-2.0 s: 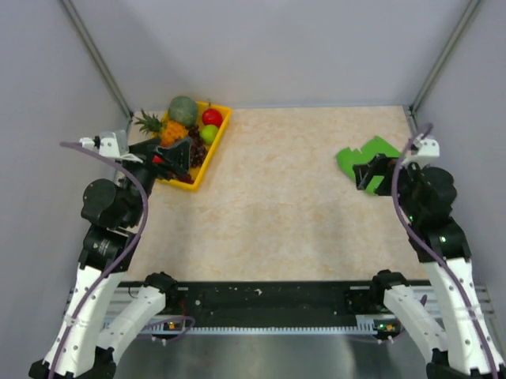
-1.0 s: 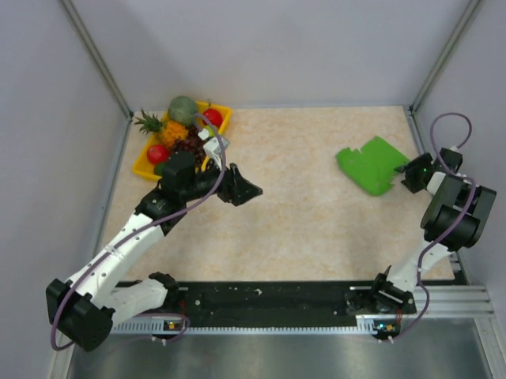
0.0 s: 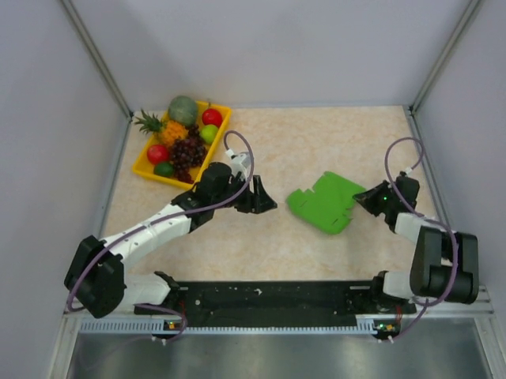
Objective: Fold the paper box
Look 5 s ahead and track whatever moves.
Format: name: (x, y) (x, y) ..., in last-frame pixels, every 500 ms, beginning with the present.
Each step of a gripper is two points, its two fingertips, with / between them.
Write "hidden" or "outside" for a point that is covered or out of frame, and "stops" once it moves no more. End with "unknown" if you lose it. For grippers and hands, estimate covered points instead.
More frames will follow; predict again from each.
green paper box: (327, 203) (316, 210) (315, 207) (317, 203) (318, 202) (314, 201) (300, 203) (291, 212) (291, 216) (292, 220) (296, 220)
robot's left gripper: (263, 203)/(276, 205) (265, 216)/(277, 216) (275, 226)/(285, 222) (294, 222)/(302, 217) (287, 230)/(295, 221) (301, 216)/(304, 212) (275, 196)/(275, 196) (262, 220)/(262, 220) (265, 227)/(265, 227) (247, 200)/(262, 211) (242, 210)/(255, 205)
robot's right gripper: (355, 196)/(355, 196) (341, 195)/(341, 195) (342, 208)/(342, 208) (347, 204)/(347, 204) (348, 204)/(348, 204) (347, 203)/(347, 203) (330, 183)/(343, 187) (299, 173)/(305, 157) (284, 198)/(283, 190) (285, 202)/(285, 202) (312, 201)/(312, 201)

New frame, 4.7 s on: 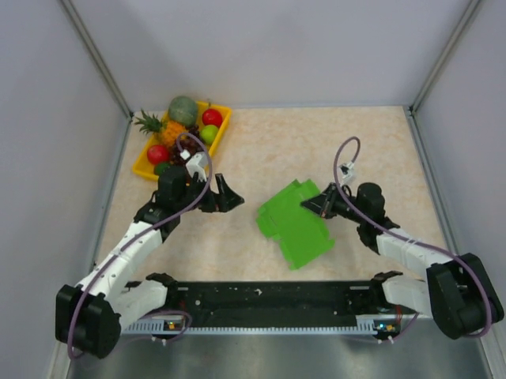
green paper box: (295, 223) (298, 217) (296, 216) (290, 219) (284, 222) (286, 223) (284, 222) stops
robot's left gripper: (225, 199)/(243, 199) (255, 215)/(267, 211) (266, 204)/(268, 203) (260, 203)/(260, 203) (255, 200)/(255, 200) (257, 200)/(257, 200) (239, 192)/(250, 194) (257, 177)/(274, 184) (262, 180)/(272, 184) (270, 183)/(274, 185) (269, 181)/(275, 184)
robot's right gripper: (301, 202)/(301, 202) (313, 195)/(313, 195) (311, 199)/(311, 199) (302, 195)/(314, 198) (287, 181)/(295, 176) (283, 198)/(284, 196) (283, 199)/(283, 199) (281, 195)/(281, 195) stops

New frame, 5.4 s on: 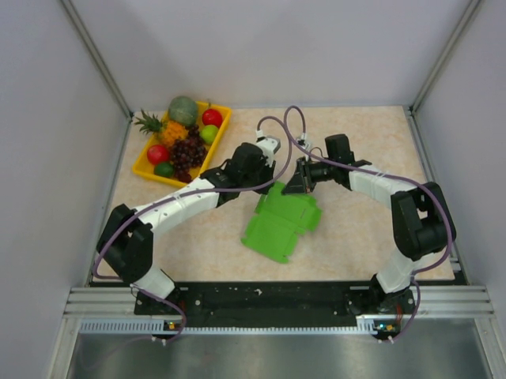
robot's left gripper: (270, 182)/(273, 183) (272, 183)/(272, 183) (247, 184)/(268, 192) (242, 206)/(258, 213) (252, 205)/(258, 207) (254, 207)/(268, 213) (251, 195)/(265, 199) (262, 195)/(271, 198) (267, 196)/(267, 196) stops
robot's right gripper: (281, 193)/(281, 193) (281, 192)/(281, 192) (281, 191)/(281, 191) (280, 191)/(280, 191) (280, 190)/(280, 190) (284, 190)/(284, 190) (290, 194)/(290, 194) (291, 198)/(291, 198) (290, 198)/(295, 194) (291, 188)/(292, 188) (289, 191)/(290, 190)

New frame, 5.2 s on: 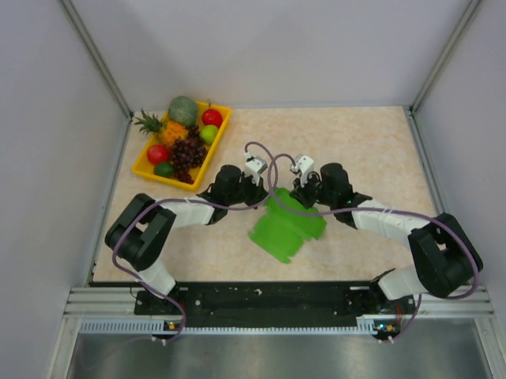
green paper box: (288, 224) (287, 228) (282, 233) (284, 238) (285, 238) (285, 239) (286, 241) (287, 243) (288, 246) (287, 250) (286, 251)
robot's left gripper: (269, 195)/(269, 195) (269, 196)/(269, 196) (267, 200)/(267, 200) (258, 193)/(262, 196) (261, 195)/(263, 196) (268, 205)/(270, 207) (269, 206)/(272, 209) (271, 210)/(274, 215) (272, 217)/(275, 222) (264, 222)/(269, 228) (264, 224)/(269, 229)
robot's right gripper: (290, 194)/(290, 194) (287, 198)/(287, 198) (286, 201)/(286, 201) (290, 207)/(290, 207) (287, 207)/(287, 207) (287, 205)/(287, 205) (287, 205)/(287, 205) (287, 207)/(287, 207) (284, 212)/(284, 212) (283, 218)/(283, 218) (281, 219)/(281, 219)

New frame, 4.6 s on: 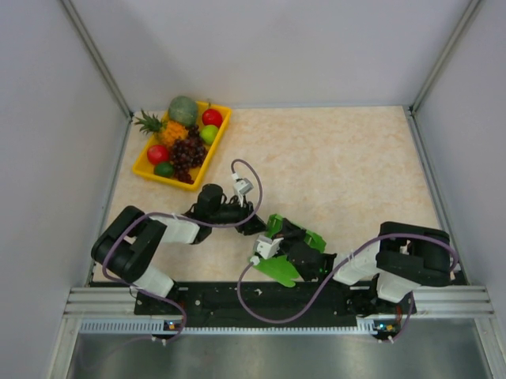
green paper box: (287, 251) (286, 251) (284, 251) (281, 251) (281, 243) (283, 230) stops
robot's left gripper: (264, 222)/(269, 228) (267, 225)/(272, 230) (270, 224)/(274, 228) (265, 221)/(271, 227) (266, 219)/(271, 223) (279, 199)/(284, 203) (279, 197)/(283, 201) (278, 196)/(282, 200) (278, 198)/(282, 202) (276, 200)/(280, 204) (280, 203)/(281, 203)
robot's right gripper: (282, 219)/(282, 219) (280, 220)/(280, 220) (280, 220)/(280, 220) (278, 221)/(278, 221) (277, 219)/(277, 219) (290, 198)/(290, 198) (290, 197)/(290, 197) (287, 199)/(287, 199) (285, 200)/(285, 200) stops

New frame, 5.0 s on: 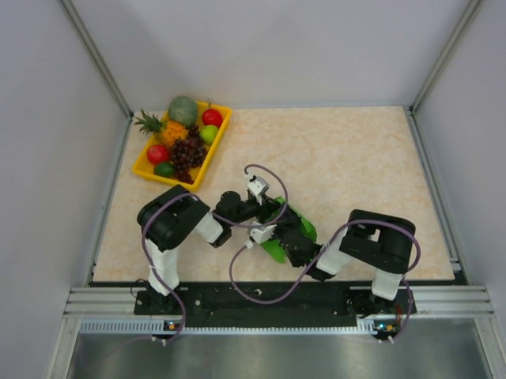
green paper box: (284, 229) (289, 218) (289, 218) (289, 220) (288, 222) (289, 222) (287, 223) (285, 225) (283, 224) (285, 222) (285, 220)
robot's left gripper: (281, 203)/(281, 203) (277, 195)/(277, 195) (276, 194)/(276, 194) (278, 196)/(278, 196) (278, 196)/(278, 196) (279, 195)/(280, 195) (274, 200)/(279, 204) (273, 202)/(279, 207) (277, 203)/(278, 204) (279, 200)/(280, 201) (280, 196)/(280, 196)
robot's right gripper: (282, 203)/(282, 203) (283, 209)/(290, 198) (322, 186)/(346, 177) (297, 178)/(312, 176) (287, 197)/(295, 195) (285, 203)/(292, 201) (289, 206)/(292, 205) (288, 208)/(291, 207) (288, 208)/(291, 207) (287, 207)/(291, 206) (287, 203)/(291, 202)

